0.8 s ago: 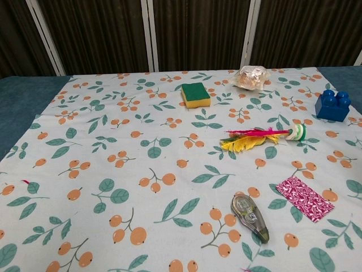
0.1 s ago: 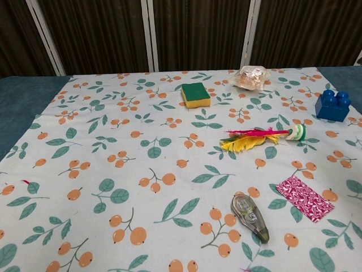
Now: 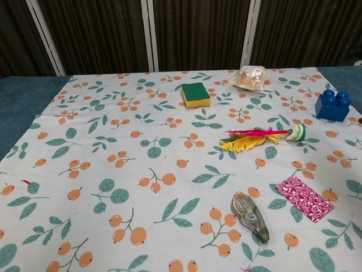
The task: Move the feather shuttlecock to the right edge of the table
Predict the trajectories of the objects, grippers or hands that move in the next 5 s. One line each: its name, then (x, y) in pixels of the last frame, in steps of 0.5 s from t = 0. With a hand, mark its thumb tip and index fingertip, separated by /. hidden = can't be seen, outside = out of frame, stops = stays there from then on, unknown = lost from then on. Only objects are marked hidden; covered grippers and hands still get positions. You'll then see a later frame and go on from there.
colorful feather shuttlecock: (263, 137) (263, 137) (263, 137) (263, 137) (262, 136) (258, 133) (251, 117) (267, 87) (334, 69) (354, 103) (358, 119)
five-fingered robot hand: (359, 120)/(357, 85) (290, 128)/(286, 95) (245, 135)/(242, 108) (240, 139)/(240, 123) (238, 135)/(240, 129) (235, 131)/(237, 126) (233, 108)/(236, 103) (271, 75)/(274, 68) (337, 52)/(341, 44) outside outside

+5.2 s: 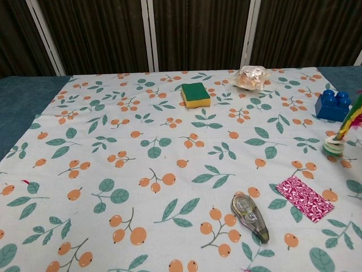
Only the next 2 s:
colorful feather shuttlecock: (355, 120) (361, 141) (361, 130) (361, 131) (361, 136)

